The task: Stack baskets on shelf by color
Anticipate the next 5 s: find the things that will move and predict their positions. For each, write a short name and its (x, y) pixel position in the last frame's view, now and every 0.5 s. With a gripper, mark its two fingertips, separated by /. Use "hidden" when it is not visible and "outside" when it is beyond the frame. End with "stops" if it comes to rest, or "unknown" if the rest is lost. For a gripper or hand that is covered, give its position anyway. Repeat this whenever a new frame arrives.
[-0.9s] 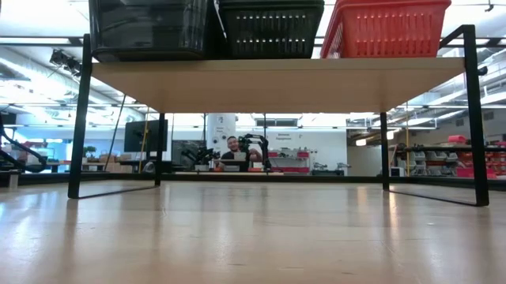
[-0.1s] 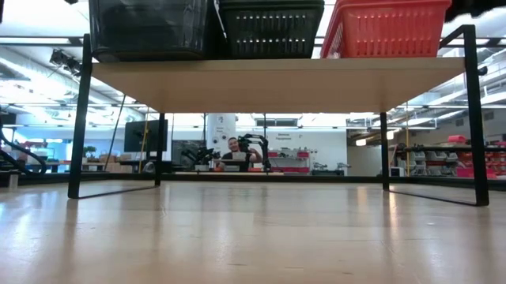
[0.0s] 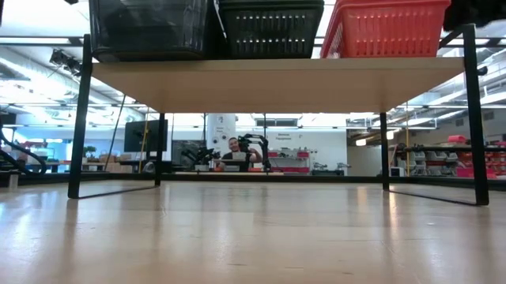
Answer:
robot's left gripper: outside outside (96, 21)/(96, 21) (99, 26)/(99, 26) (105, 51)/(105, 51) (111, 53)/(108, 51) stops
robot's right gripper: (386, 5)/(386, 6) (390, 61)/(390, 61) stops

